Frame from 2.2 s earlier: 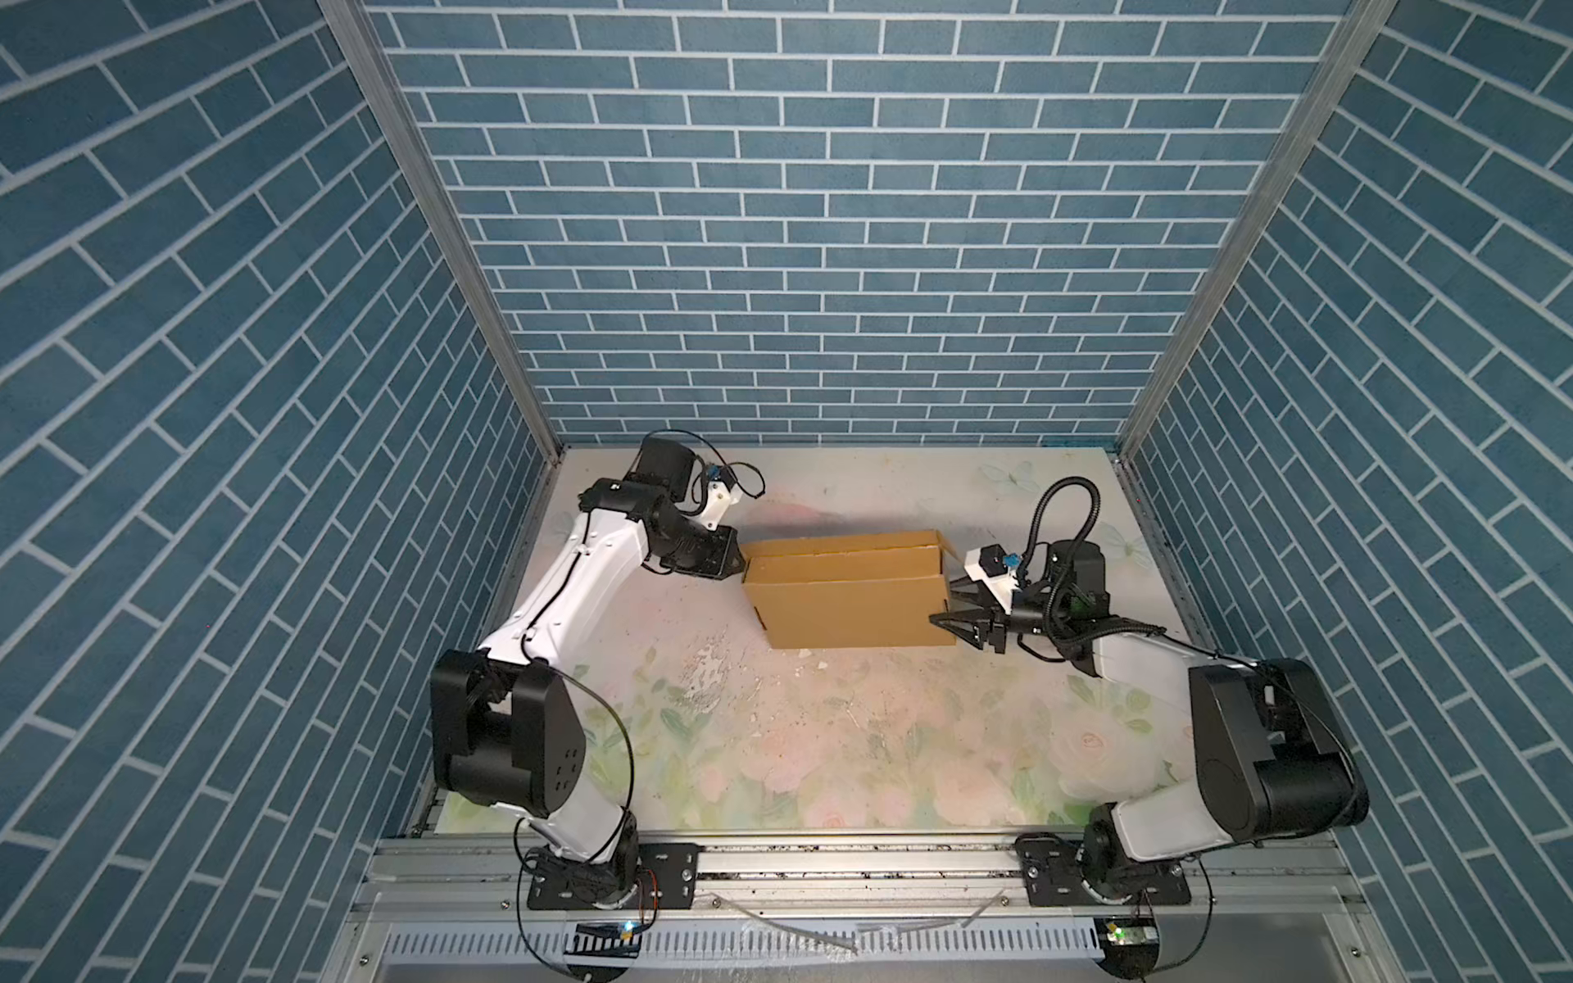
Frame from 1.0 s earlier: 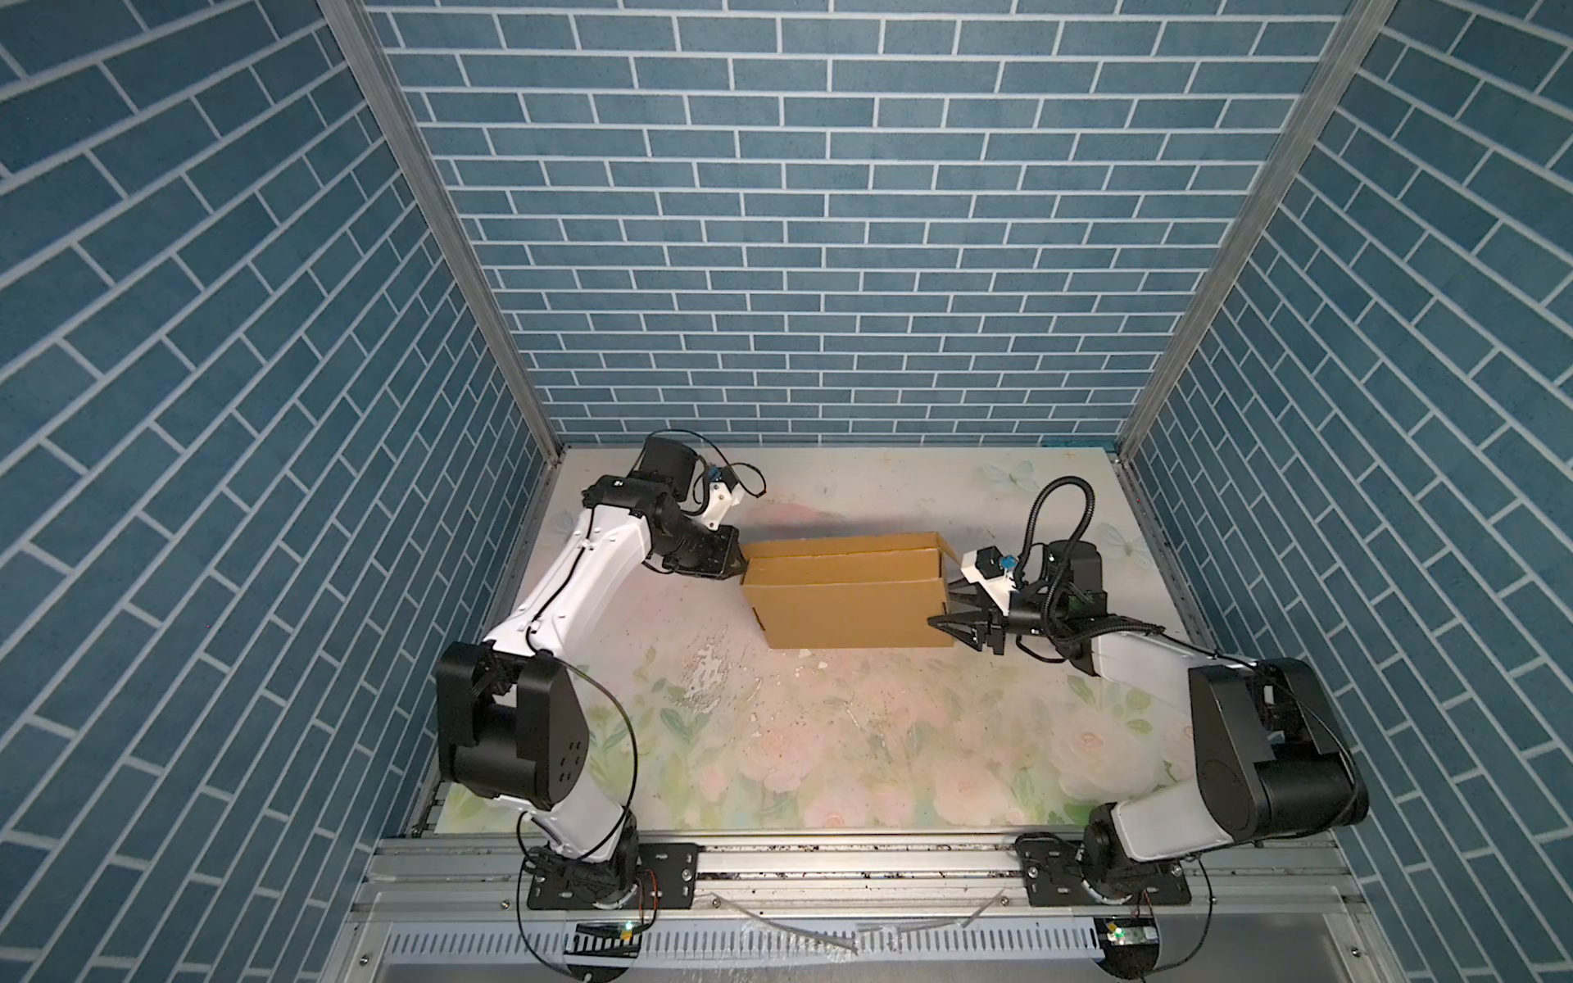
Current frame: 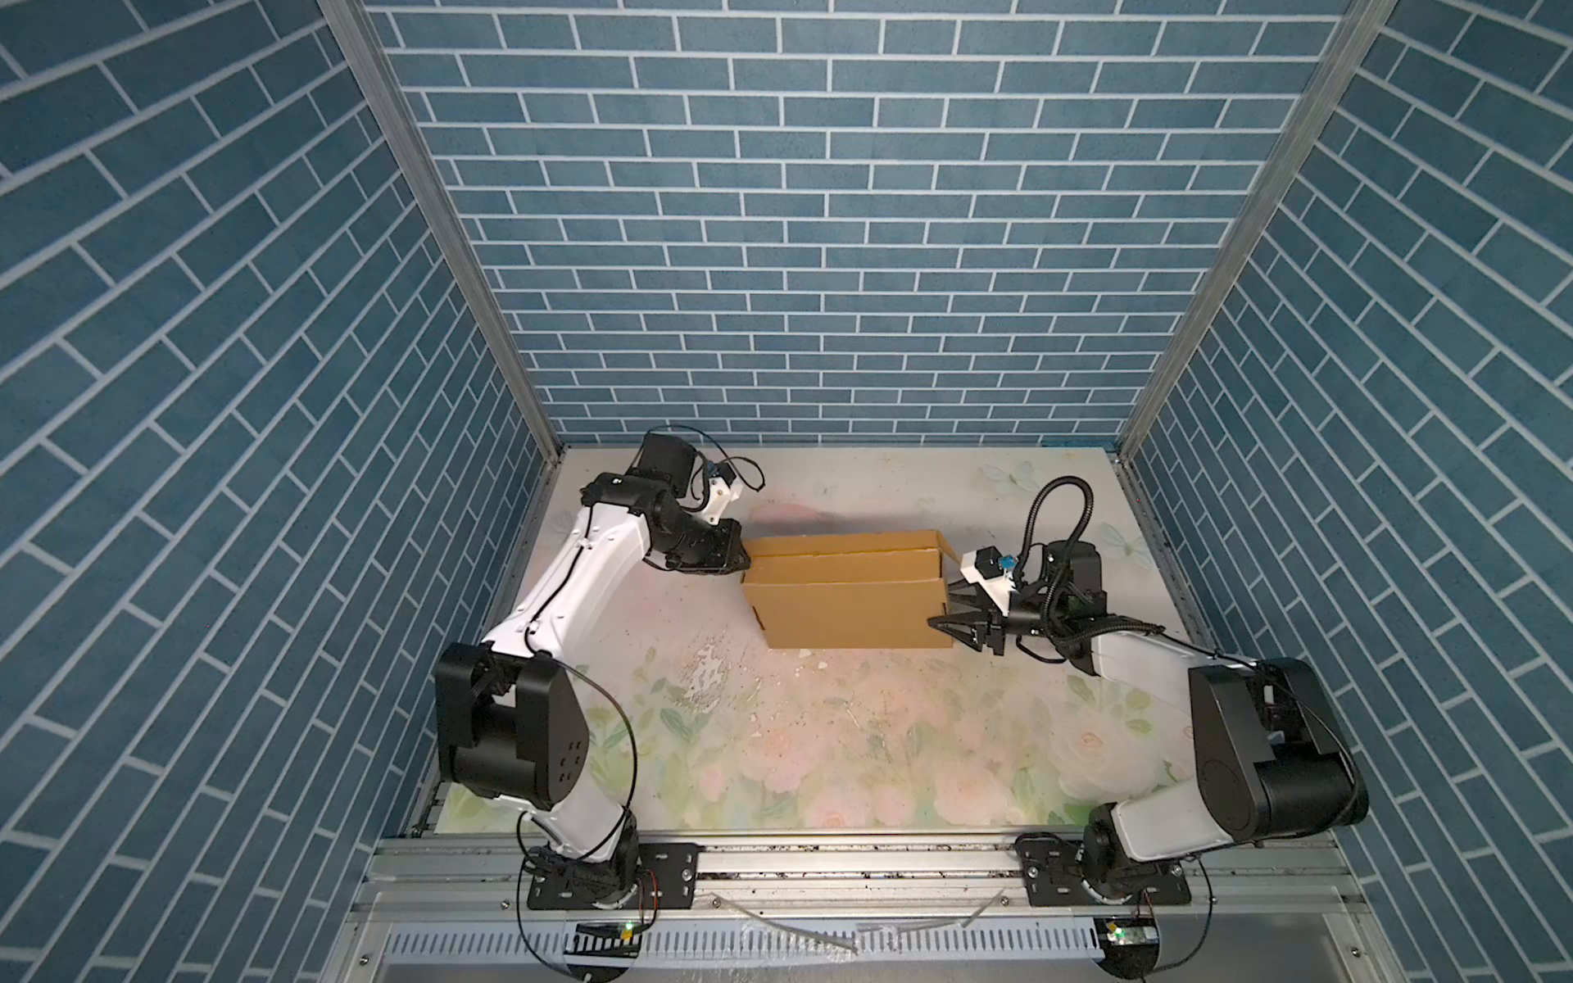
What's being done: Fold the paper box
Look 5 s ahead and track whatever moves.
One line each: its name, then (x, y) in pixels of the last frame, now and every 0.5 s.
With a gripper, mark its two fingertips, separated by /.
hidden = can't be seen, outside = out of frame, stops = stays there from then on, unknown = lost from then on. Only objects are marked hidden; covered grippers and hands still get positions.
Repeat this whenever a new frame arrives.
robot's right gripper: (929, 621)/(934, 594) (928, 620)/(934, 594) (927, 620)/(933, 593) (927, 622)/(933, 595) (927, 622)/(933, 593) (927, 622)/(934, 589) (929, 618)/(937, 584) (947, 582)/(958, 564) (956, 552)/(968, 545) (935, 563)/(952, 554) (919, 585)/(931, 580)

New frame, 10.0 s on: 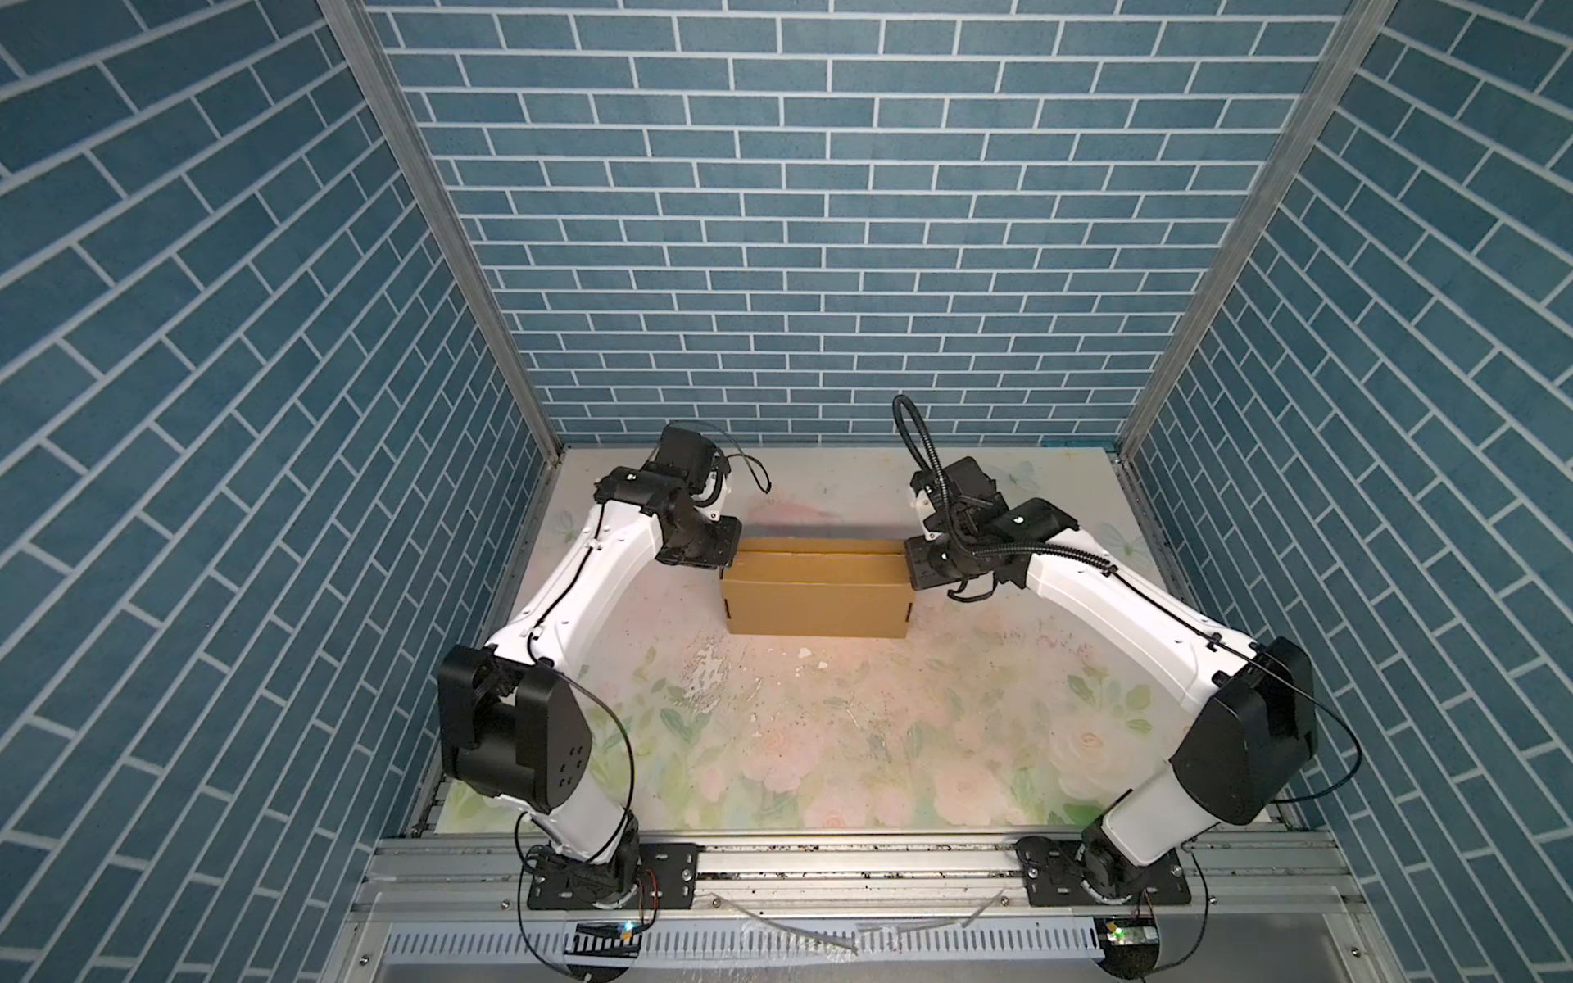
robot's right gripper: (914, 565)/(915, 565) (913, 564)/(914, 563) (913, 563)/(914, 563) (911, 562)/(912, 562) (910, 561)/(911, 561) (911, 562)/(912, 562) (912, 566)/(913, 565) (906, 574)/(914, 572) (900, 575)/(922, 569) (922, 568)/(943, 565) (928, 560)/(952, 564)

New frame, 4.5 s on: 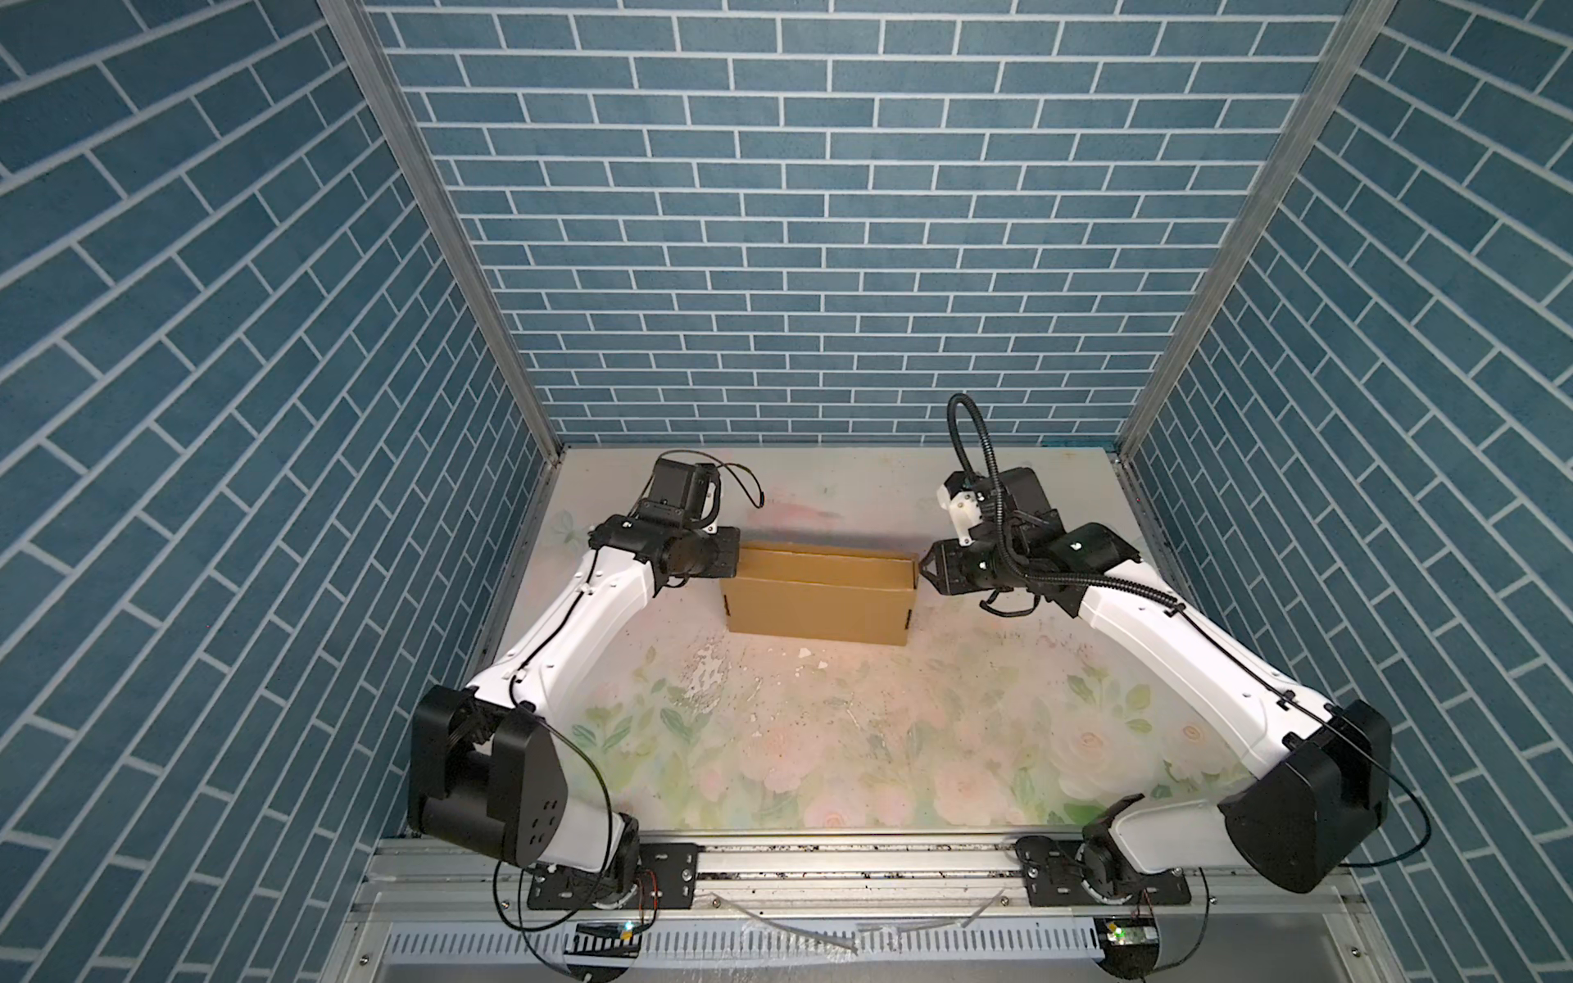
robot's right gripper: (922, 568)/(943, 565) (928, 560)/(952, 564) (931, 546)/(958, 553) (919, 535)/(944, 544) (909, 546)/(933, 555) (910, 562)/(931, 569) (920, 553)/(944, 562) (935, 554)/(968, 548) (901, 622)/(934, 563) (890, 617)/(910, 553) (881, 605)/(897, 540)

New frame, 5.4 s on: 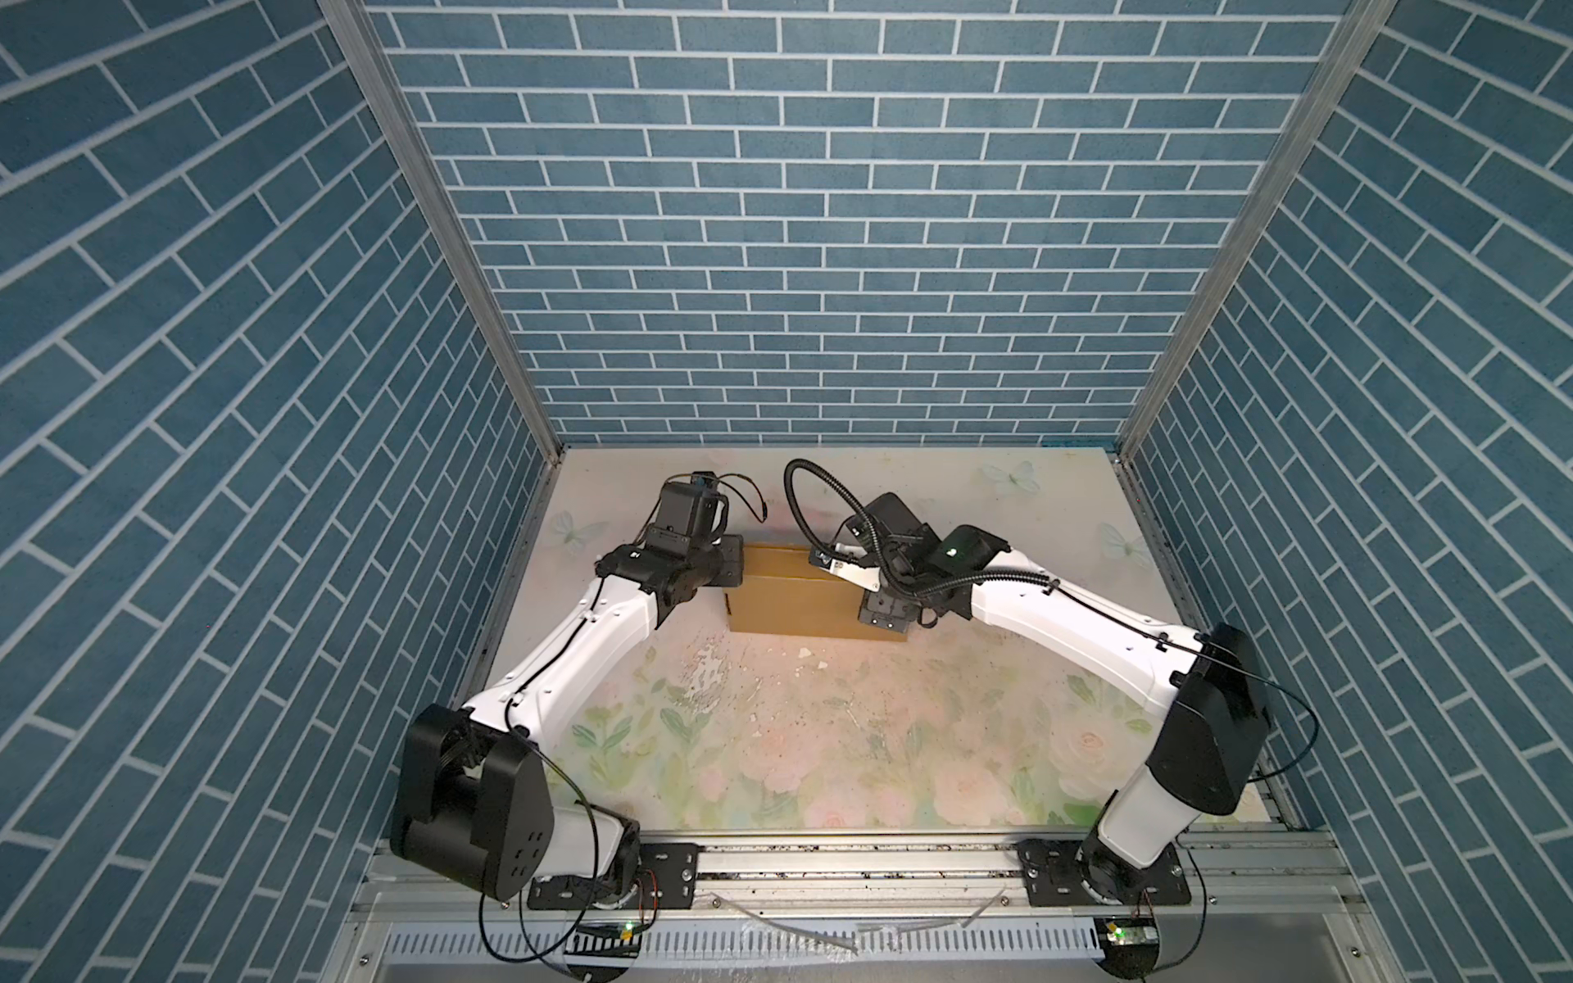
robot's left gripper: (728, 555)/(728, 555) (728, 555)/(728, 555) (728, 555)/(728, 555) (728, 555)/(728, 555) (726, 556)/(730, 556) (717, 564)/(735, 564) (710, 570)/(737, 572) (701, 580)/(734, 585) (680, 557)/(710, 549) (704, 525)/(729, 517) (709, 525)/(731, 518)
robot's right gripper: (874, 604)/(889, 543) (873, 607)/(884, 554) (871, 600)/(883, 551) (871, 591)/(884, 550) (871, 587)/(883, 553) (868, 587)/(880, 554) (863, 578)/(877, 545) stops

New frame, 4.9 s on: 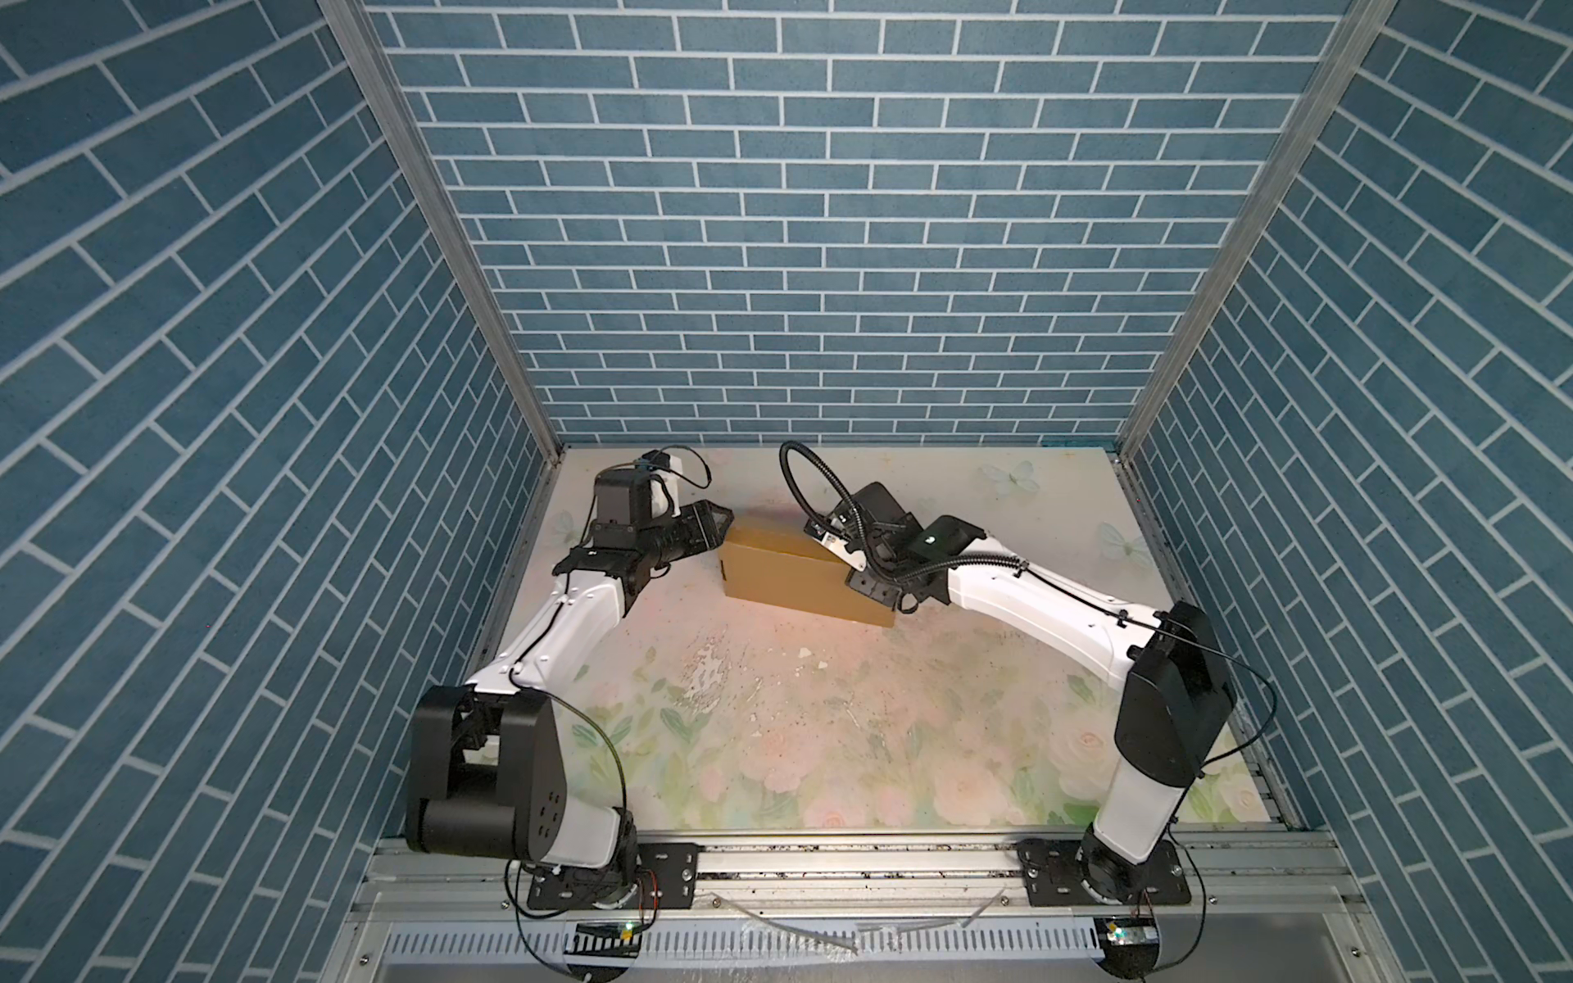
robot's right gripper: (865, 575)/(882, 540) (864, 575)/(882, 540) (864, 573)/(888, 533) (920, 526)/(966, 502) (959, 502)/(1010, 513) (953, 515)/(989, 533) (937, 531)/(972, 548) (897, 538)/(932, 552) (893, 552)/(921, 564) stops

